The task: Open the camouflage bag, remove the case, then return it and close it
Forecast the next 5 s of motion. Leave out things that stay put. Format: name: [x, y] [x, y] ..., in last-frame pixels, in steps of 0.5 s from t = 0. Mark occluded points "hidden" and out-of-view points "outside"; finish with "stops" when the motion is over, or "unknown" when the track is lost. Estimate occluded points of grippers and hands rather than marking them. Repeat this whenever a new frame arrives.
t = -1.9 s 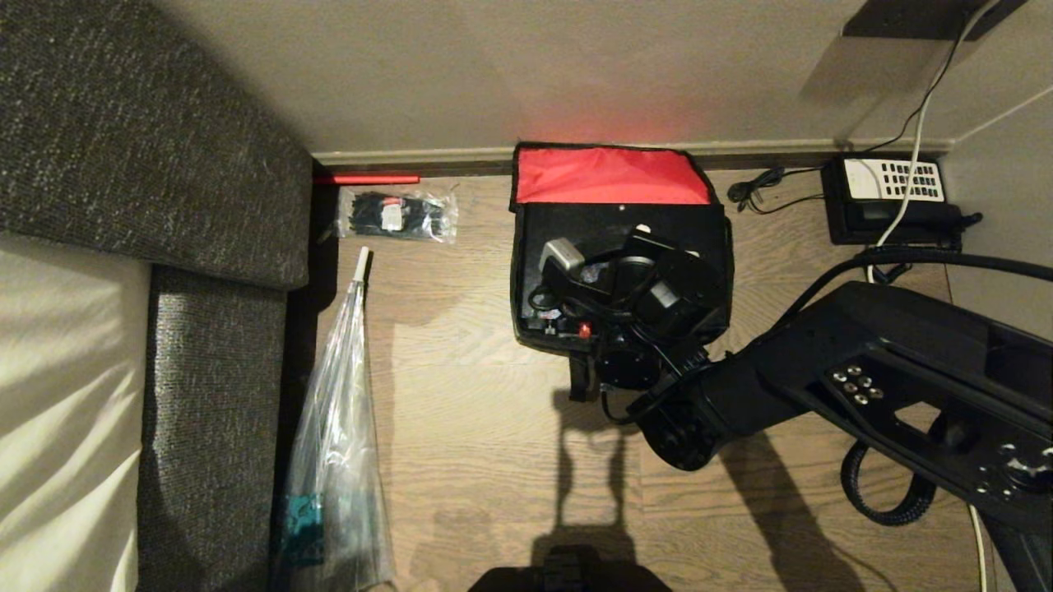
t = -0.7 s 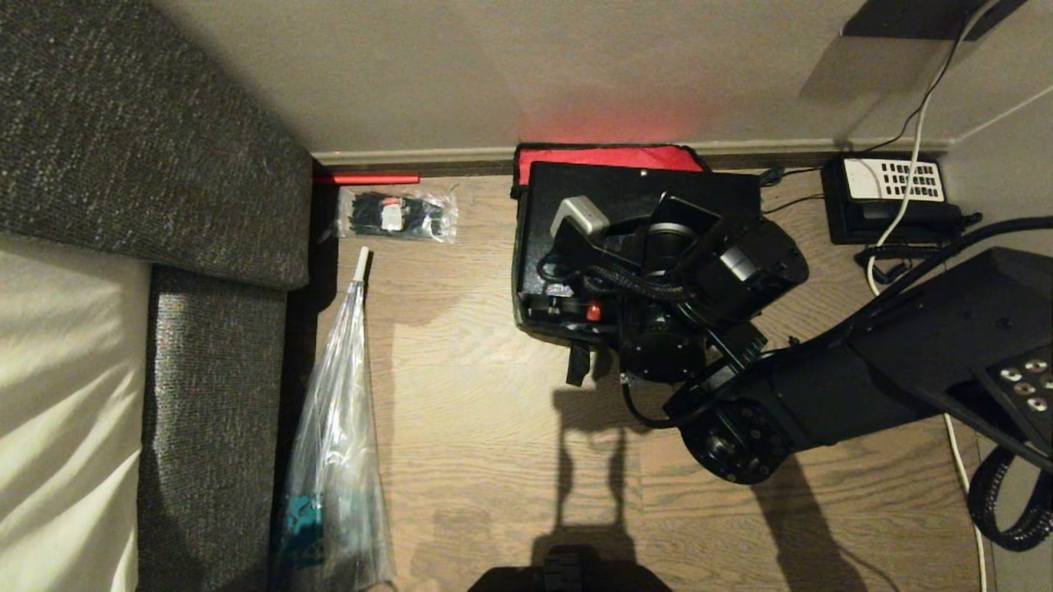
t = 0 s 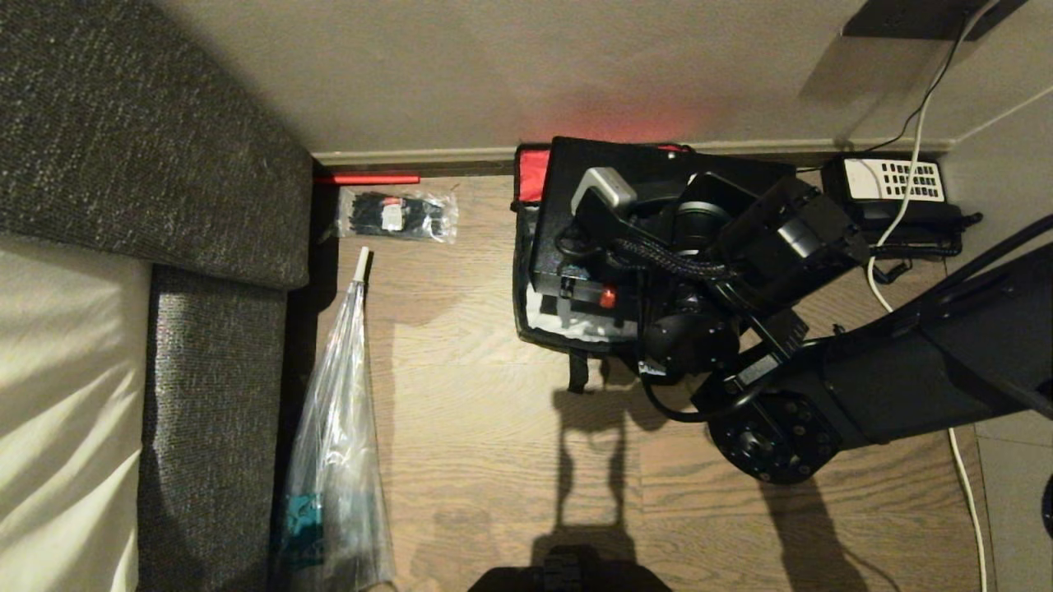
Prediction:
black case with handle: [665, 233] [684, 232] [719, 235] [775, 224] [815, 224] [846, 230] [872, 226] [893, 222] [906, 220] [919, 217] [915, 226]
robot's right gripper: [689, 178] [718, 172] [768, 171] [836, 158] [904, 149] [948, 160] [984, 152] [1015, 152] [1037, 151] outside outside

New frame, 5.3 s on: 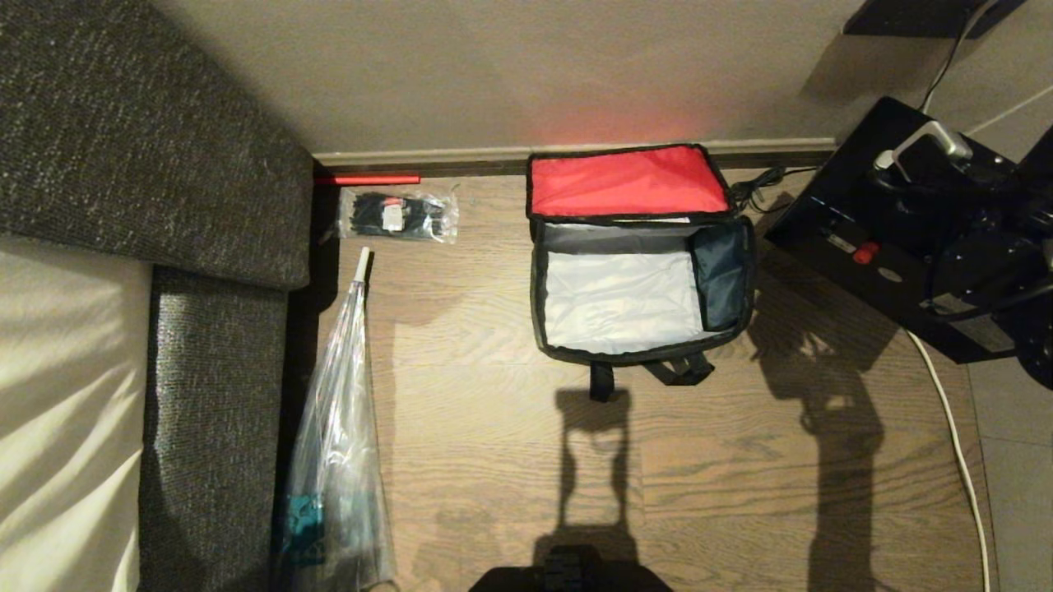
black case with handle: [911, 232] [889, 250] [868, 268] [856, 286] [849, 292] stops
robot's right gripper: outside [1016, 199] [974, 220] [935, 253] [913, 275] [878, 293] [869, 285] [742, 329] [680, 308] [640, 320] [604, 333]

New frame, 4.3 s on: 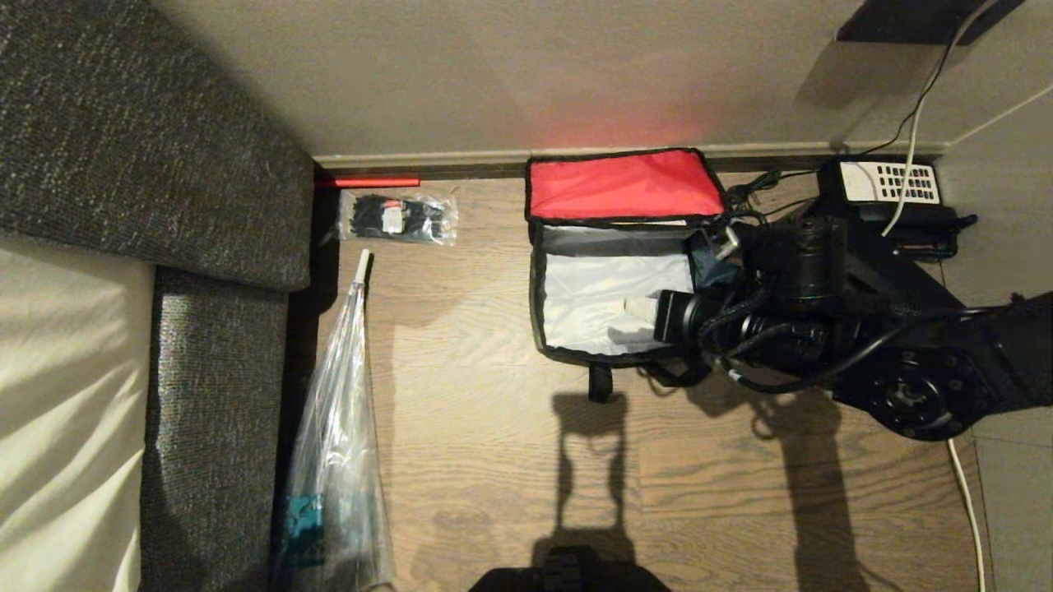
camouflage bag with red-lined lid: [640, 263] [640, 263] [640, 263] [639, 264] [628, 272] [604, 291] [589, 301] stops
robot's right gripper: [655, 314] [615, 326] [572, 326] [537, 327] [511, 336] [489, 339] [490, 358] [494, 345] [542, 346] [699, 346] [832, 374]

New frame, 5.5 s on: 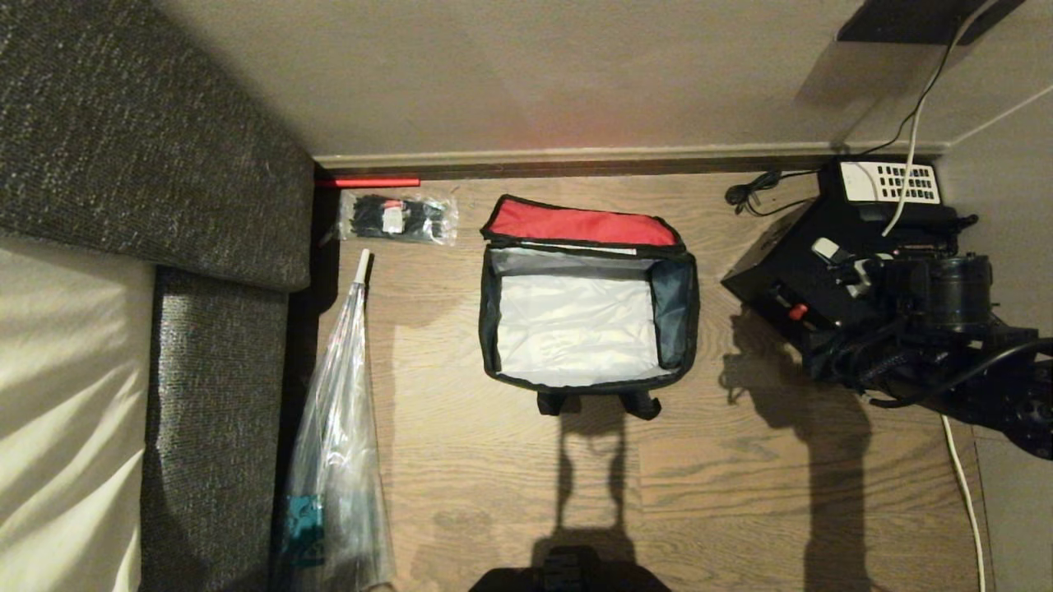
robot's right gripper: [829, 347] [846, 343] [842, 351] [854, 332] [889, 333] [900, 287] [885, 269] [889, 272] [908, 266] stops

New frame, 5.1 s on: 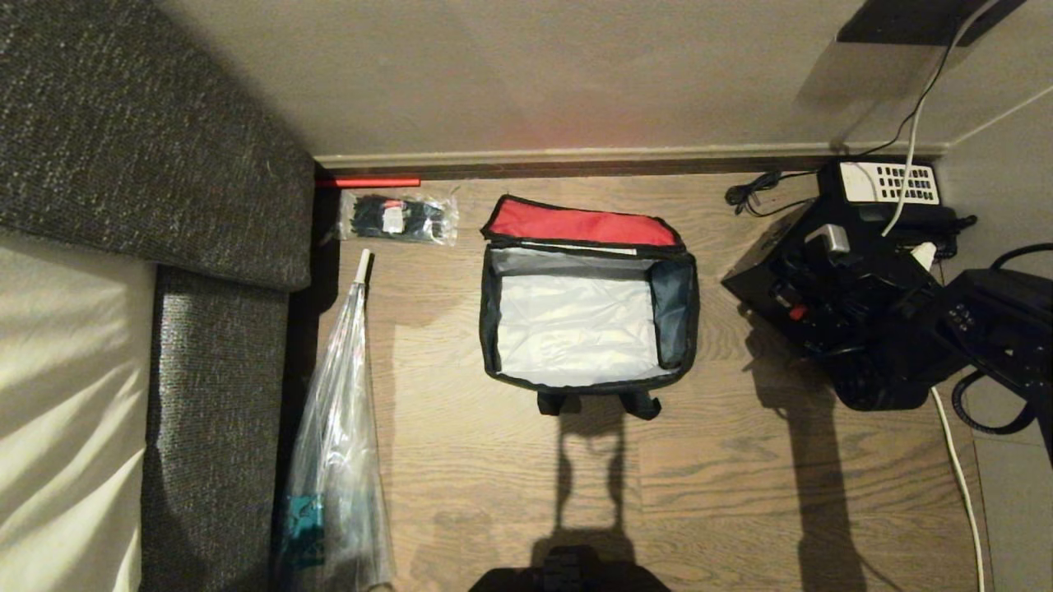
black case with handle: [846, 293] [846, 291] [846, 289] [856, 271] [862, 246] [852, 228] [843, 210] [812, 204] [760, 215] [702, 244] [656, 268]
robot's right gripper: [904, 272] [900, 279] [916, 261] [969, 223] [973, 189] [955, 162] [944, 125] [896, 108] [819, 145] [753, 181] [683, 221]

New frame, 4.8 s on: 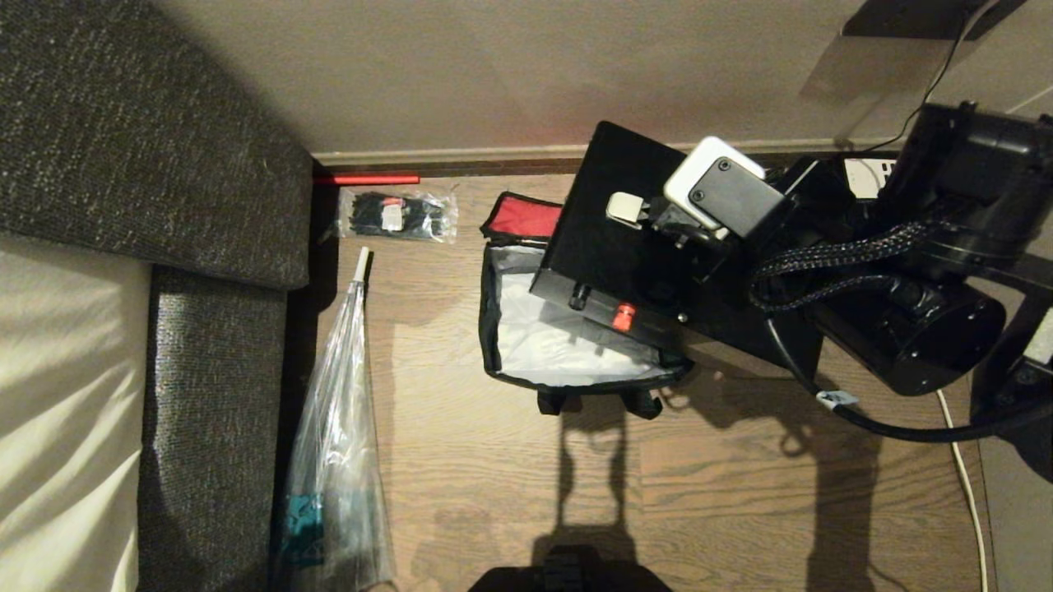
black case with handle: [680, 255] [624, 285] [609, 295] [604, 296] [606, 292] [614, 294] [610, 293] [602, 291] [607, 288] [608, 283] [605, 277]
robot's right gripper: [718, 199] [648, 244] [622, 259] [609, 257] [614, 251] [621, 256] [614, 256] [605, 254] [610, 250] [619, 235] [610, 221]

